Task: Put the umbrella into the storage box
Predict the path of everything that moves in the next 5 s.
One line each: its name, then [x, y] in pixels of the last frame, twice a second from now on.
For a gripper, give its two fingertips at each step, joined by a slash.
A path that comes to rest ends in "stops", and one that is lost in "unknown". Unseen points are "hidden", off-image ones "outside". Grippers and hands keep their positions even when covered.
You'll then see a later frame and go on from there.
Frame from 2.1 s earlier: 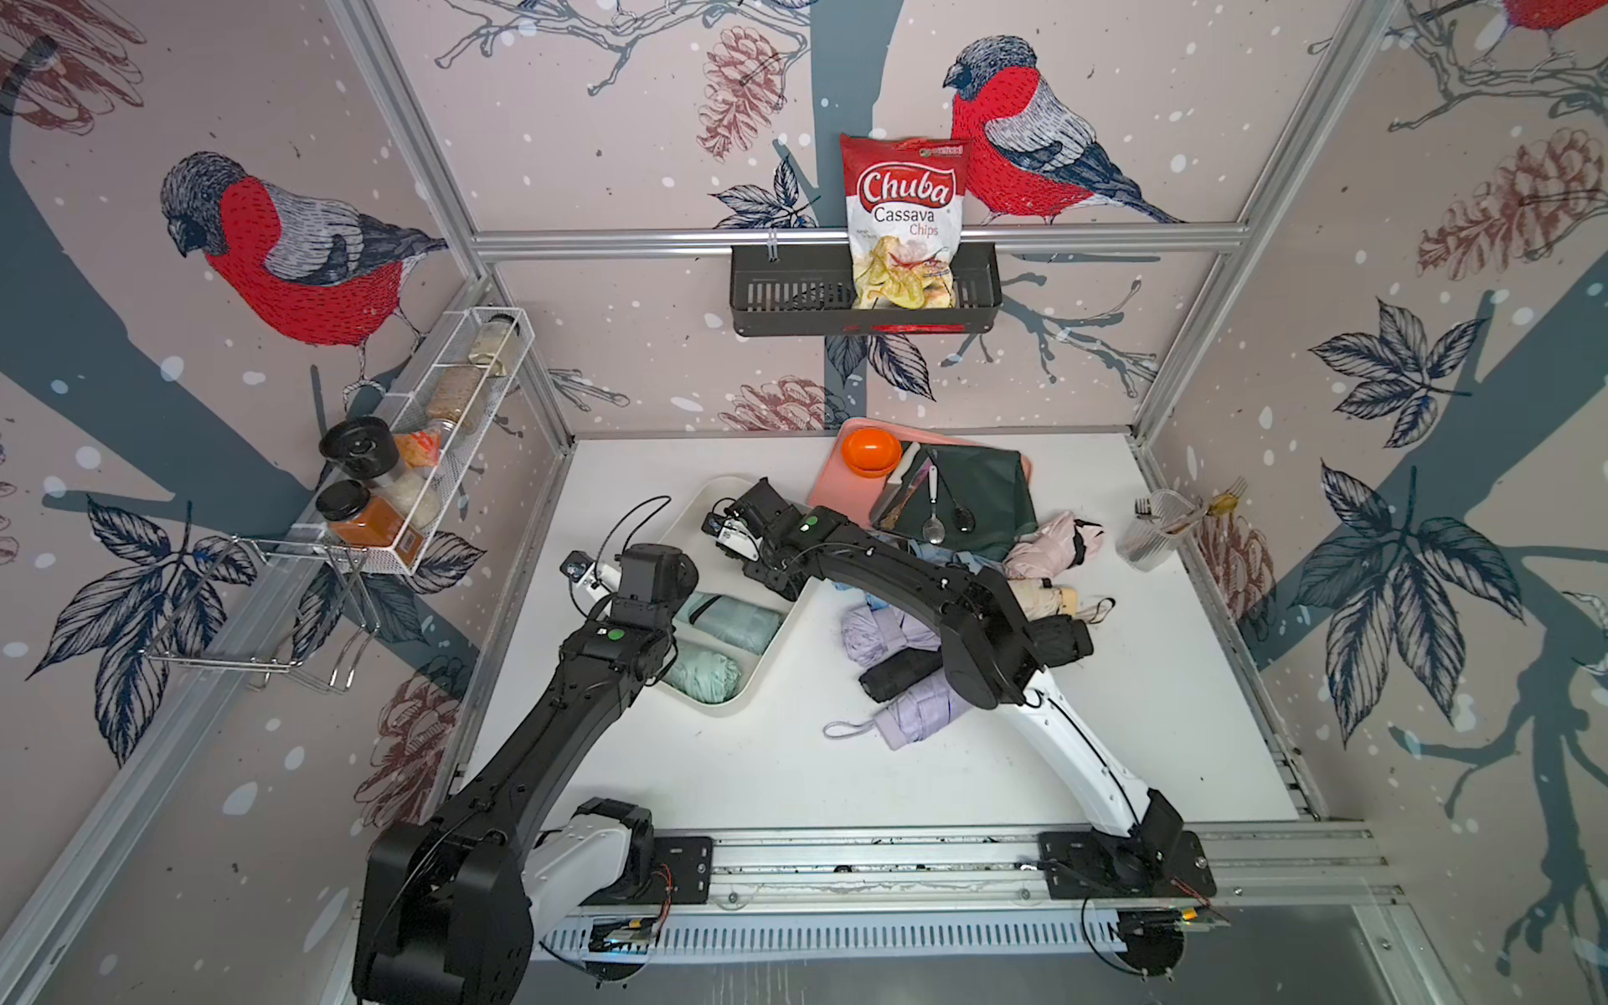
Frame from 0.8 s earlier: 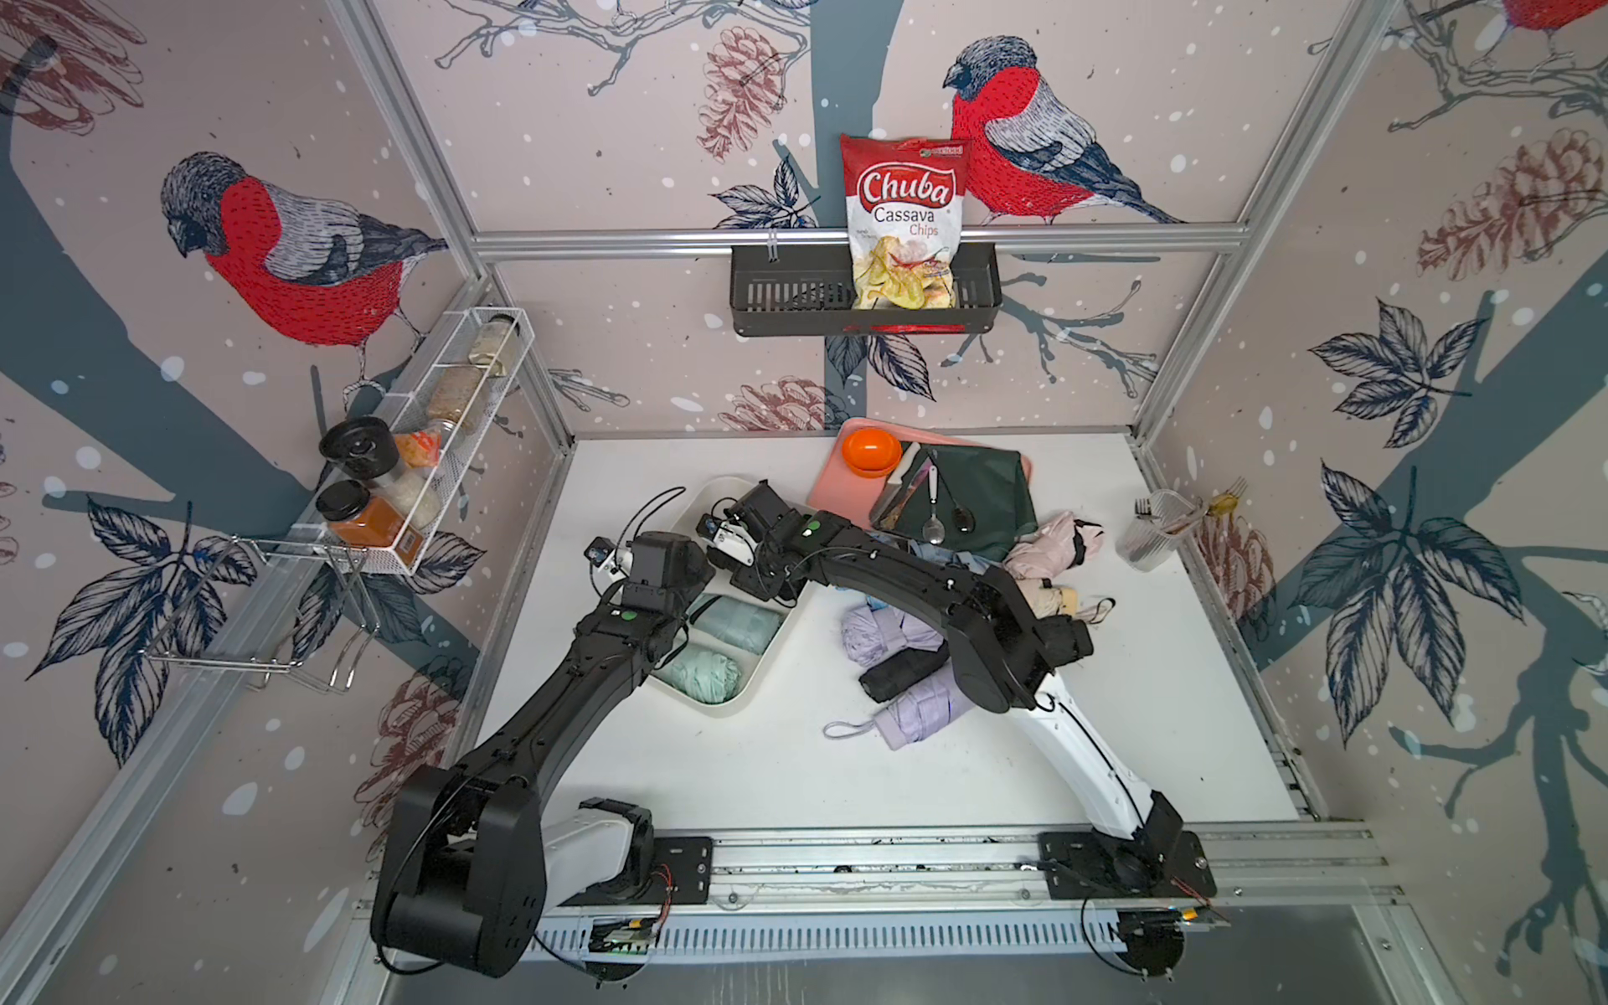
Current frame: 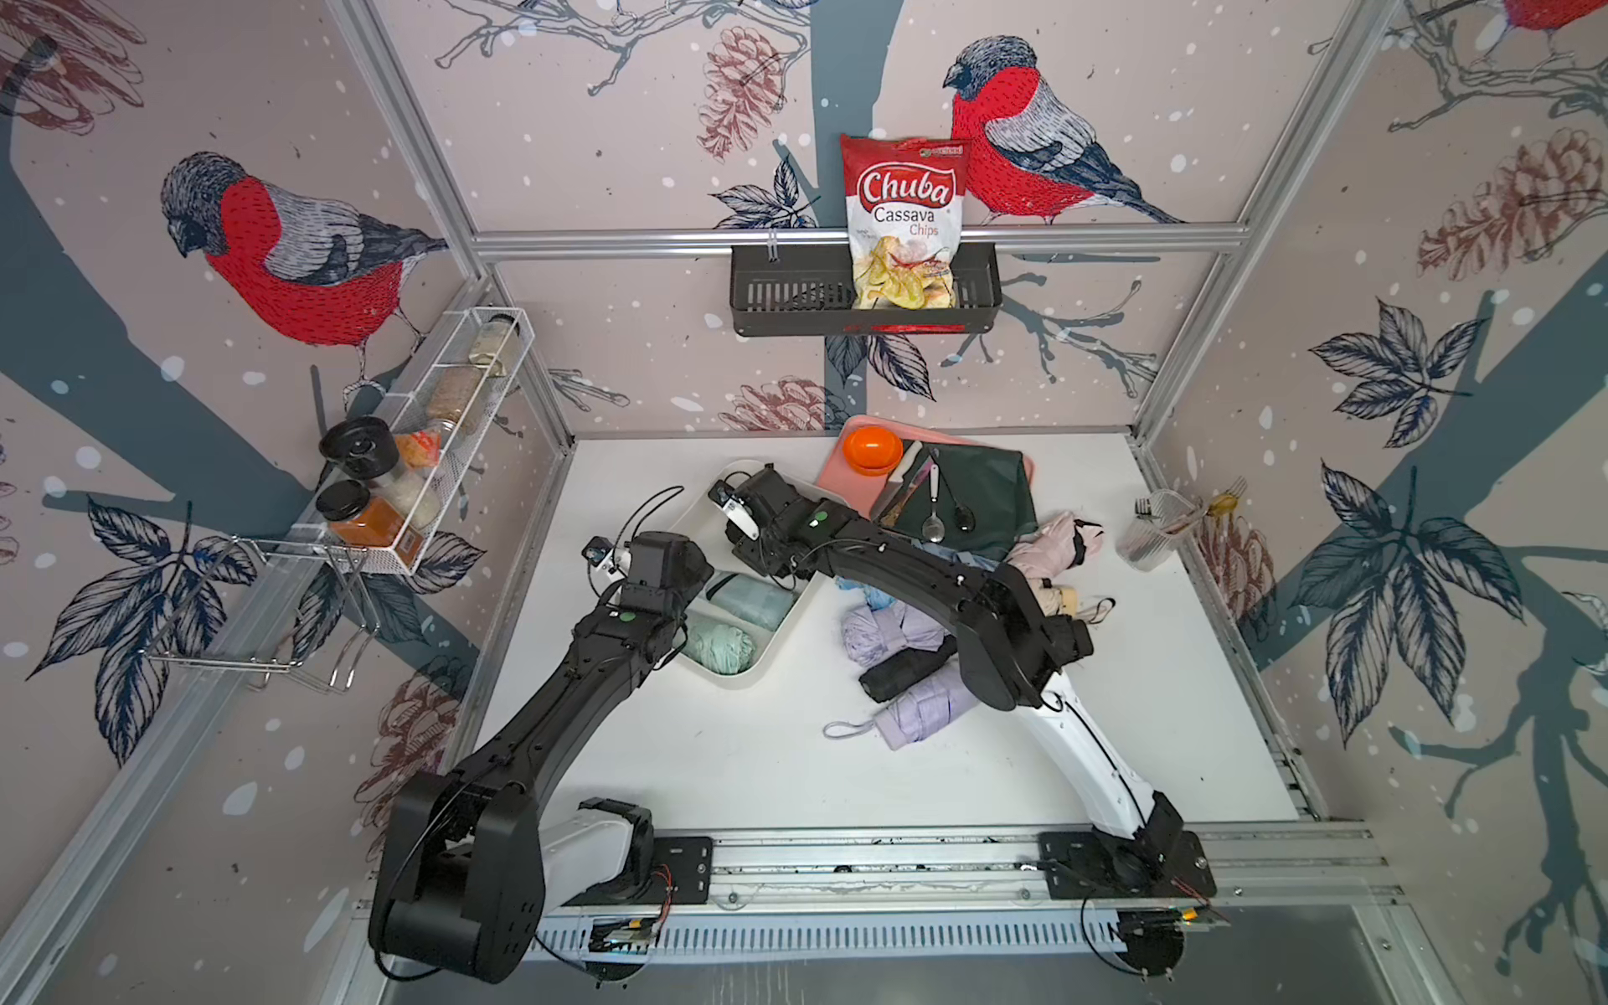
pale teal umbrella: [749, 598] [749, 598] [749, 598] [745, 601] [746, 597] [752, 590] [754, 588] [762, 575] stops
robot's left gripper: [647, 605]/[688, 557] [629, 614]/[672, 564] [625, 632]/[668, 582] [626, 633]/[669, 582] [630, 630]/[672, 580] [630, 630]/[672, 579] [630, 628]/[671, 577] [630, 626]/[671, 575] [630, 624]/[671, 573] stops
robot's right gripper: [746, 547]/[771, 513] [751, 529]/[782, 504] [728, 583]/[753, 560] [726, 602]/[752, 574] [727, 610]/[743, 591] [746, 581]/[765, 559] [736, 598]/[760, 570] [745, 589]/[757, 575] [756, 575]/[776, 553] [744, 560]/[769, 532] [792, 548]/[827, 527]

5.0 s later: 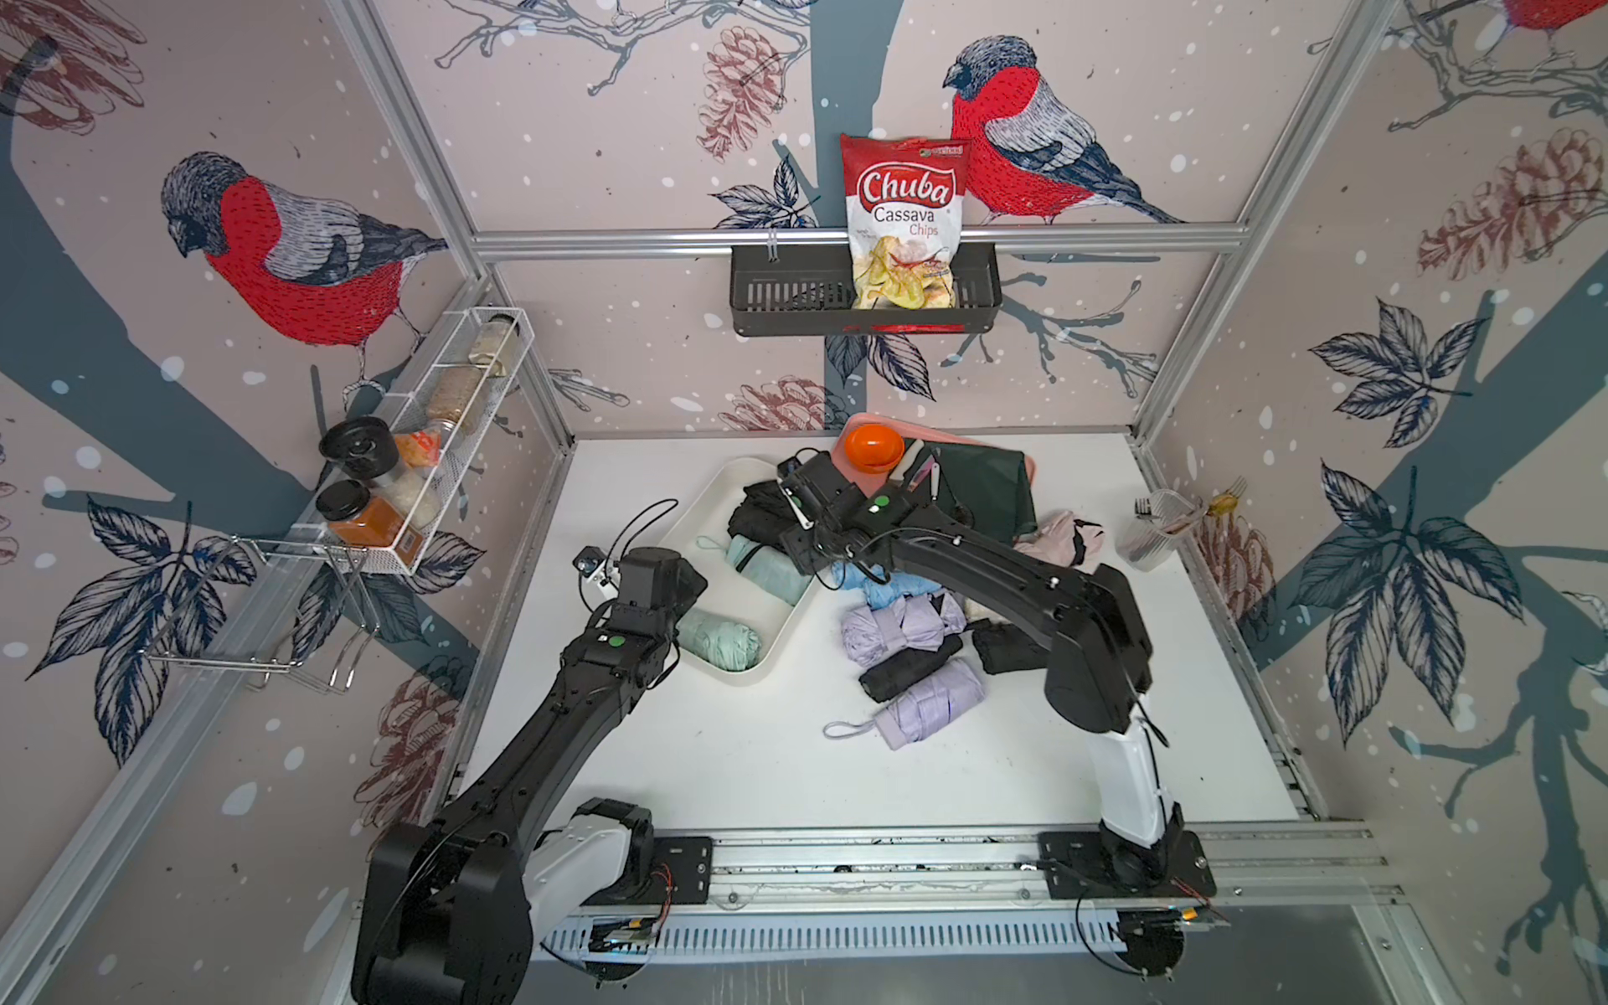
compact black umbrella: [1033, 643] [1033, 643] [1033, 643] [1033, 644] [1033, 647] [1024, 638] [982, 586] [920, 555] [828, 555] [736, 555] [739, 572]
robot's right gripper: [792, 548]/[827, 527] [940, 582]/[983, 591] [1021, 613]/[1072, 649] [1025, 621]/[1072, 662] [1020, 626]/[1061, 665] [1051, 636]/[1066, 650] [1049, 599]/[1057, 602] [877, 516]/[885, 511] [751, 504]/[756, 496] [726, 549]/[730, 541] [728, 574]/[731, 566]

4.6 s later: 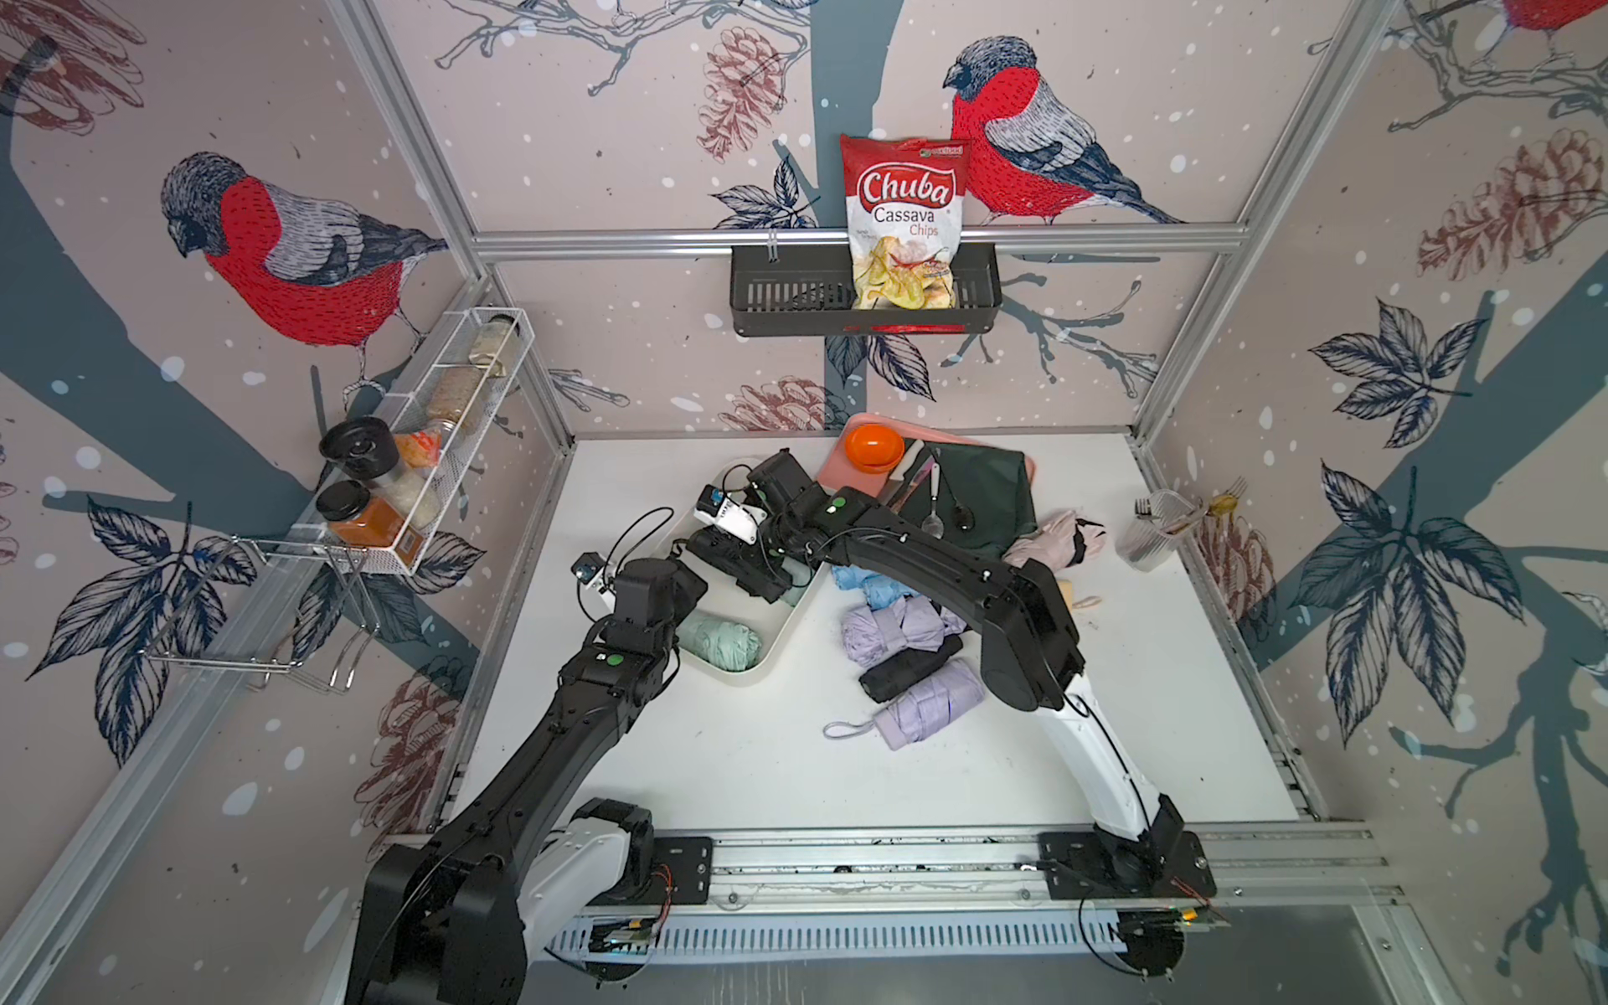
robot's right gripper: [727, 556]/[731, 548] [727, 576]/[730, 568] [731, 566]/[740, 553] [734, 569]/[756, 539] [732, 557]/[758, 522] [767, 517]/[809, 494] [882, 592]/[931, 596] [938, 673]/[981, 699] [950, 690]/[984, 724] [939, 681]/[966, 710] [961, 691]/[962, 692]

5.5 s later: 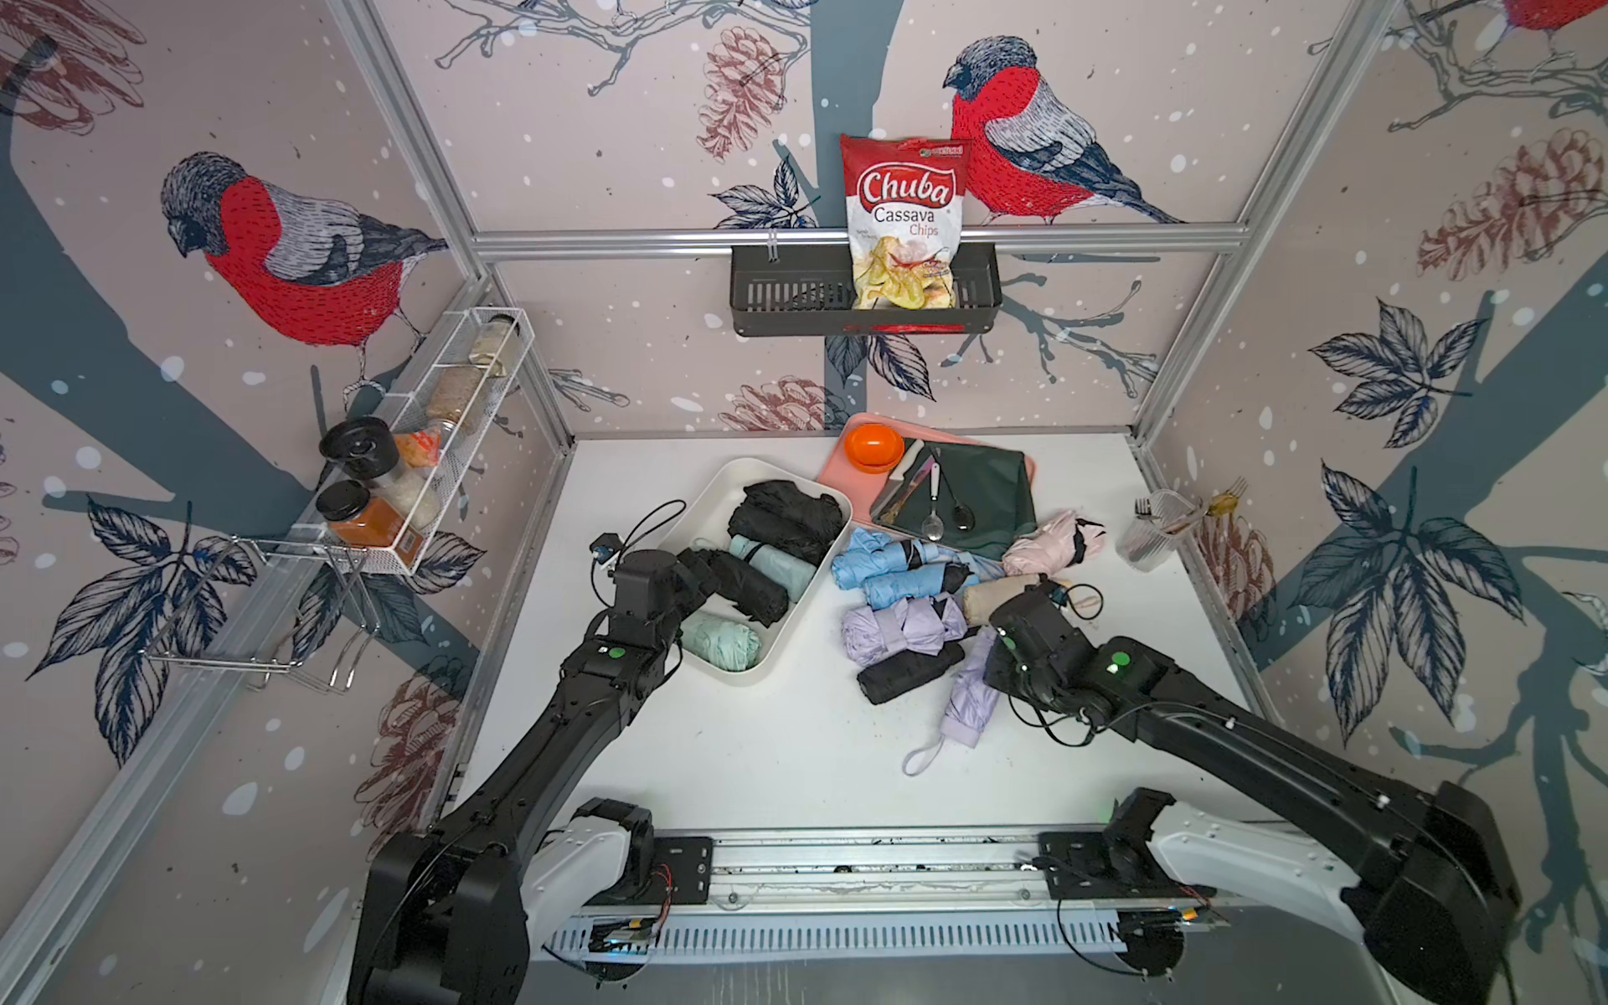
sleeved lavender umbrella with strap: [972, 688] [894, 635] [815, 581] [736, 528] [730, 561] [727, 587] [729, 601] stops
robot's left gripper: [651, 595]/[699, 556] [640, 609]/[686, 566] [621, 624]/[663, 576] [610, 635]/[647, 583] stops
robot's right gripper: [996, 662]/[1002, 665] [947, 562]/[954, 561] [830, 498]/[836, 494] [732, 503]/[737, 498] [722, 537]/[726, 531] [716, 567]/[720, 561] [723, 575]/[727, 570] [704, 600]/[715, 584] [707, 611]/[727, 585] stops

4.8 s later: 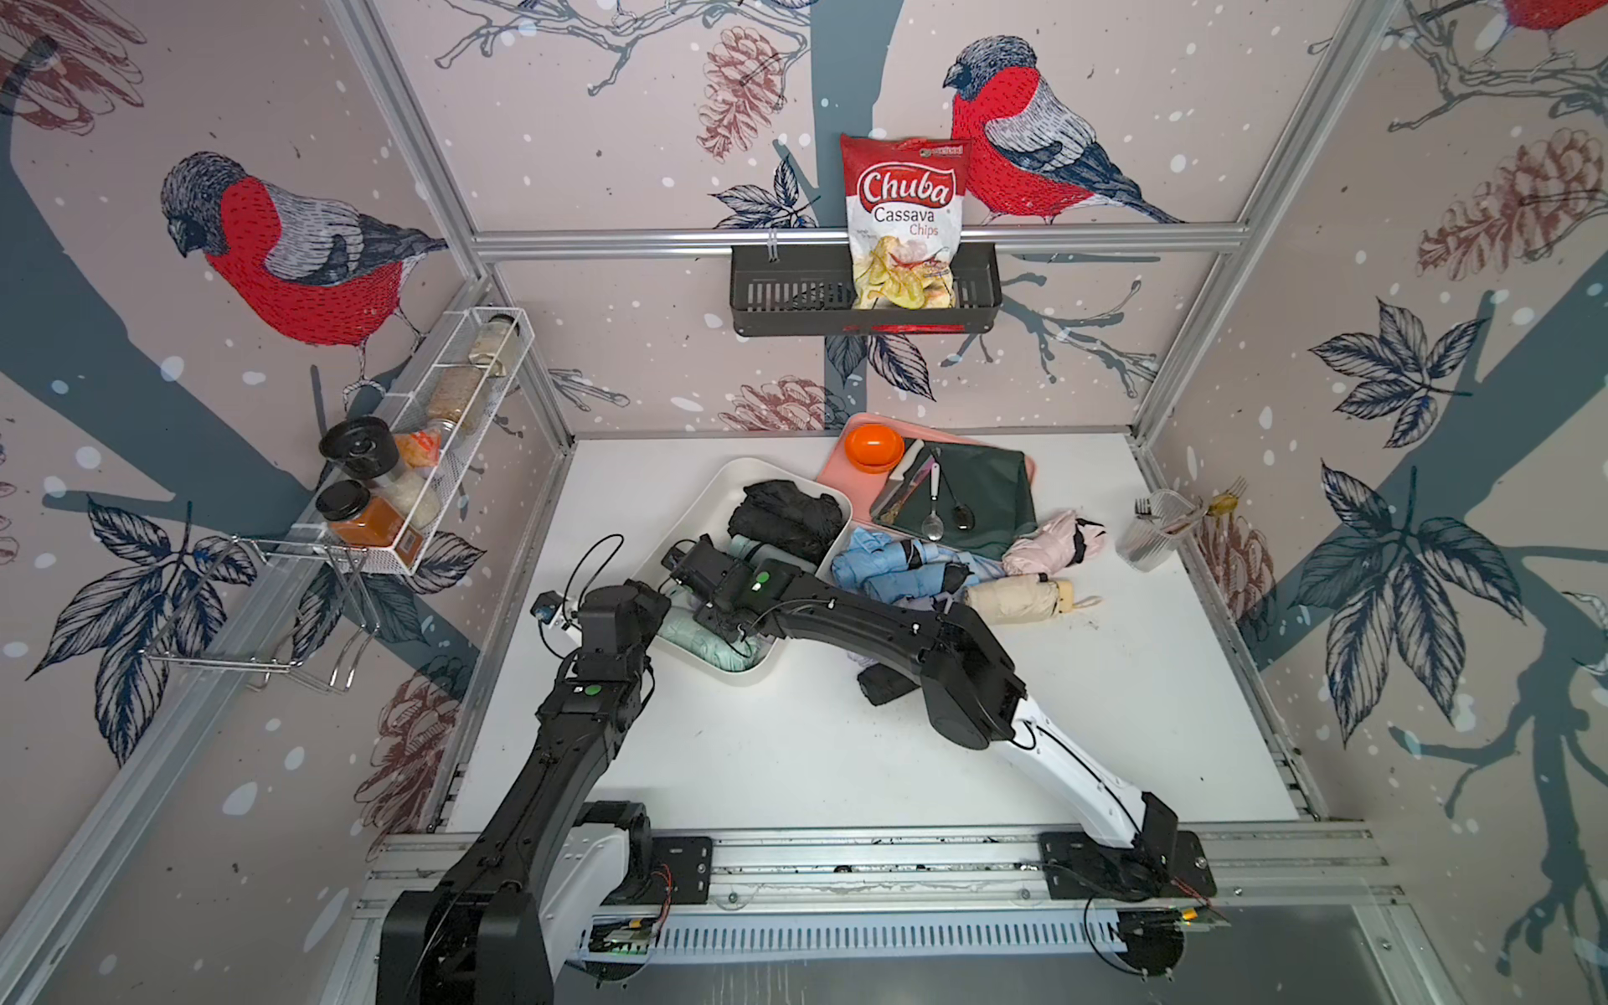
slim black umbrella: [909, 671] [909, 671] [909, 671] [909, 671] [909, 671] [909, 671] [909, 671] [909, 671] [906, 668] [859, 642] [783, 601]
robot's left gripper: [609, 639]/[643, 585] [611, 635]/[644, 582] [609, 632]/[642, 579] [642, 587]/[689, 548] [769, 554]/[827, 560] [897, 602]/[929, 642] [912, 650]/[933, 697] [908, 660]/[926, 701] [906, 659]/[915, 681] [913, 650]/[920, 666] [807, 552]/[821, 562]
robot's right gripper: [712, 614]/[735, 581] [720, 603]/[744, 572] [705, 589]/[737, 551] [818, 528]/[859, 513] [962, 537]/[1025, 549] [1046, 544]/[1109, 575] [1066, 548]/[1126, 586] [1064, 550]/[1123, 588] [1058, 556]/[1116, 593] [1064, 550]/[1122, 588] [1073, 540]/[1130, 578]

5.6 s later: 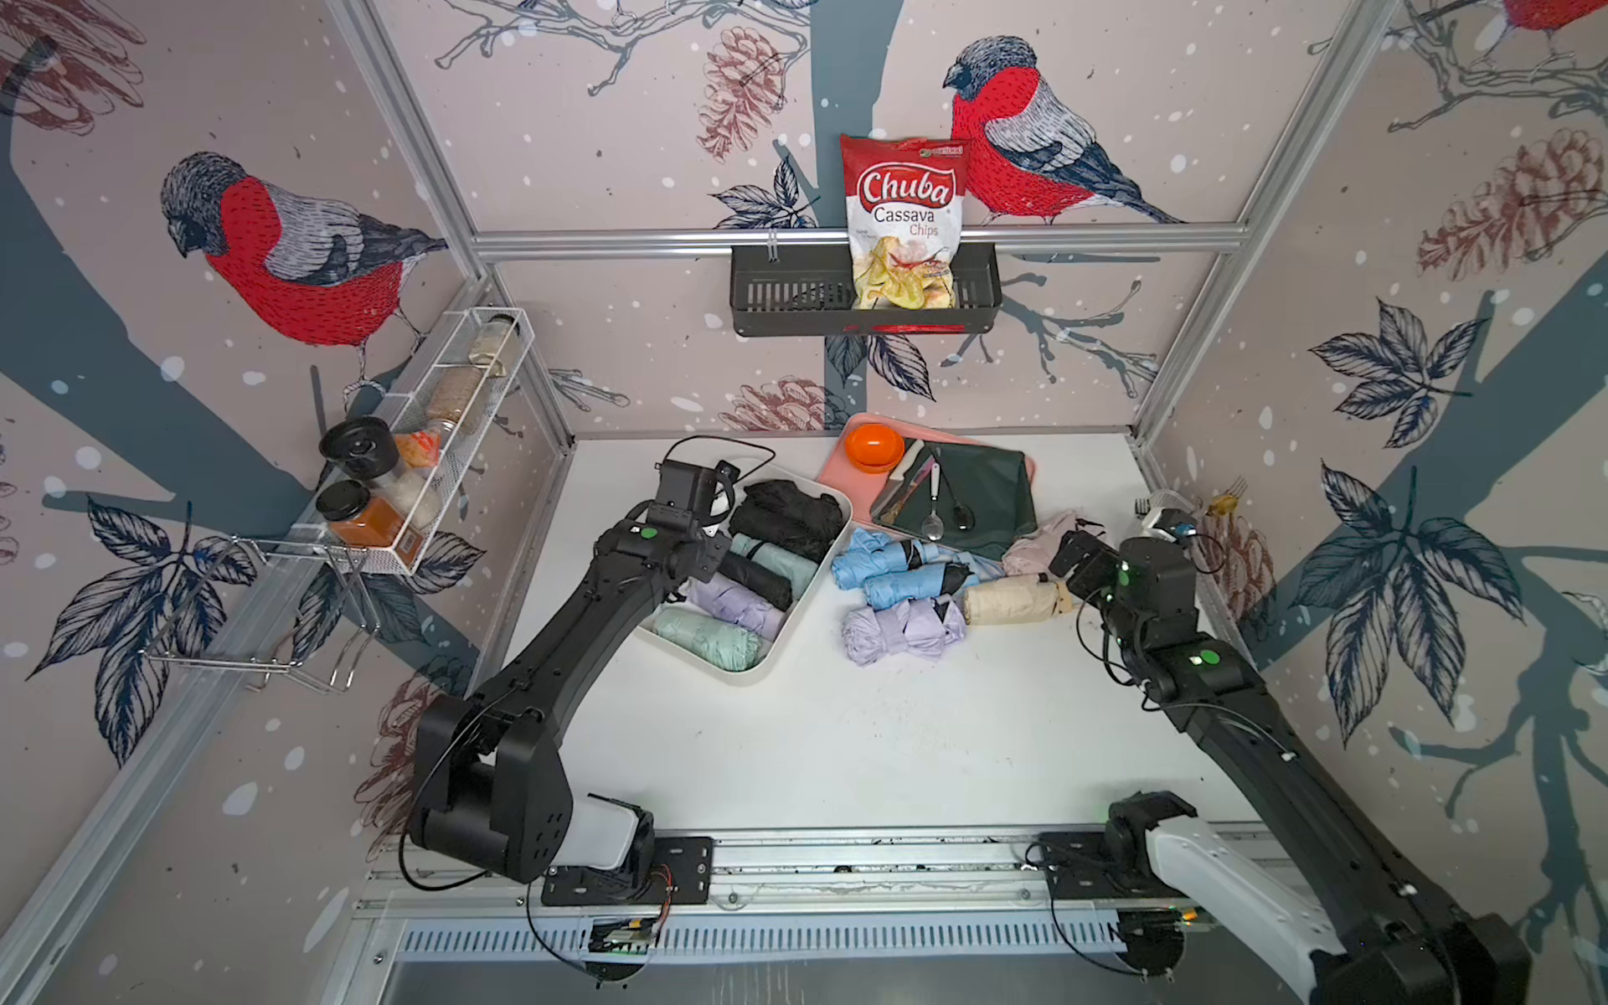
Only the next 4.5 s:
robot's left gripper: [688, 532]/[702, 540] [671, 545]/[685, 553] [668, 552]/[681, 560] [670, 551]/[687, 562] [665, 547]/[678, 555] [654, 523]/[683, 535] [775, 507]/[816, 542] [906, 578]/[924, 628] [897, 605]/[910, 647] [891, 632]/[898, 662]
robot's right gripper: [1068, 535]/[1126, 571] [1058, 533]/[1114, 568] [1053, 533]/[1108, 568] [1049, 534]/[1104, 569] [1048, 535]/[1103, 569] [1042, 544]/[1098, 578] [1038, 547]/[1095, 580] [1057, 546]/[1113, 582] [1054, 557]/[1109, 592] [1043, 555]/[1097, 589]

